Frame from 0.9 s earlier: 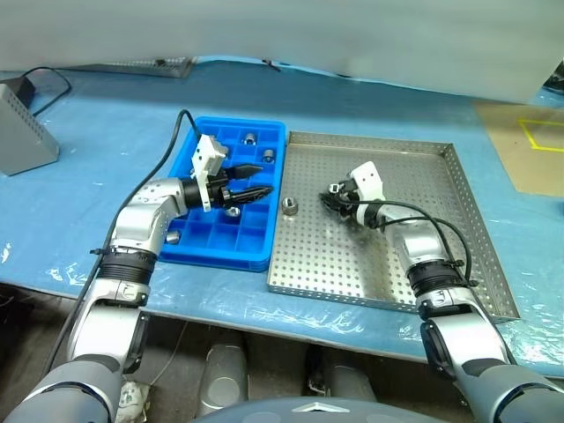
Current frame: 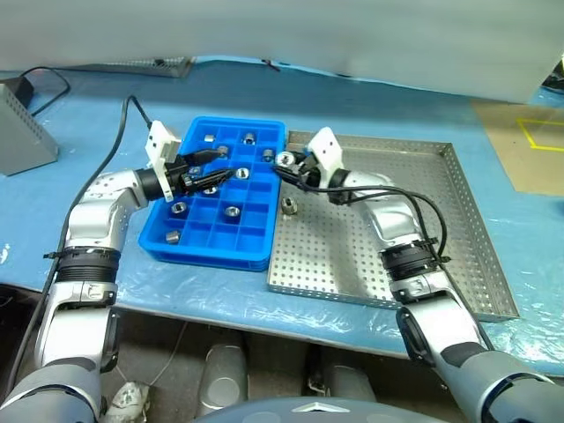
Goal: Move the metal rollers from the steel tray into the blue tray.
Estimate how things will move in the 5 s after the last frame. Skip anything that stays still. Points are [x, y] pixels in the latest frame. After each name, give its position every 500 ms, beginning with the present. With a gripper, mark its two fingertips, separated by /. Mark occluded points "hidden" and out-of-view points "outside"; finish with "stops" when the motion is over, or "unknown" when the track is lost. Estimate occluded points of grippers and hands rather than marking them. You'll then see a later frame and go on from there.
metal roller: [285, 160] [271, 186] [271, 194] [265, 195] [265, 195] [265, 195] hidden hidden hidden [297, 197] hidden
metal roller: [289, 206] [297, 207] [299, 207] [293, 205] [295, 205] [286, 194] [266, 199] [270, 213] [274, 226] [279, 240] [265, 244]
left gripper: [221, 152]/[235, 171] [213, 167]/[228, 185] [228, 168]/[241, 187] [247, 171]/[257, 190] [249, 171]/[261, 191] [243, 169]/[254, 189] [231, 176]/[244, 197] [229, 182]/[242, 202] [228, 188]/[241, 208] [229, 189]/[243, 209] [271, 177]/[282, 197]
right gripper: [271, 167]/[287, 153] [257, 188]/[271, 171] [273, 191]/[286, 171] [291, 208]/[305, 190] [285, 213]/[300, 198] [277, 204]/[291, 187] [259, 211]/[271, 192] [263, 224]/[272, 202] [268, 237]/[274, 213] [276, 238]/[281, 213] [338, 201]/[357, 186]

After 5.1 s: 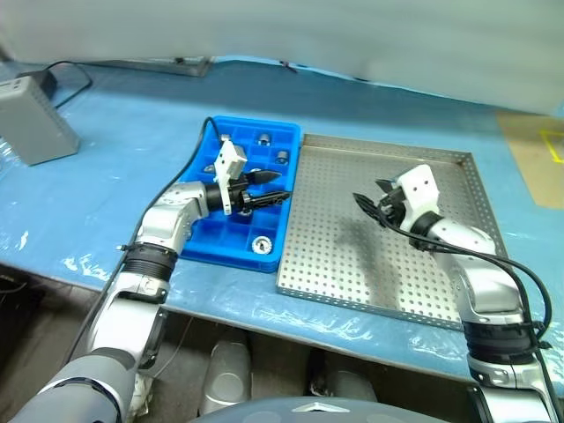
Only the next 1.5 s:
metal roller: [262, 245] [248, 248] [248, 248] [253, 246]
left gripper: [281, 174]/[292, 194] [288, 177]/[298, 196] [280, 174]/[292, 192] [270, 166]/[283, 185]
right gripper: [352, 193]/[375, 181] [372, 193]/[397, 182] [366, 180]/[391, 170] [352, 182]/[375, 171]

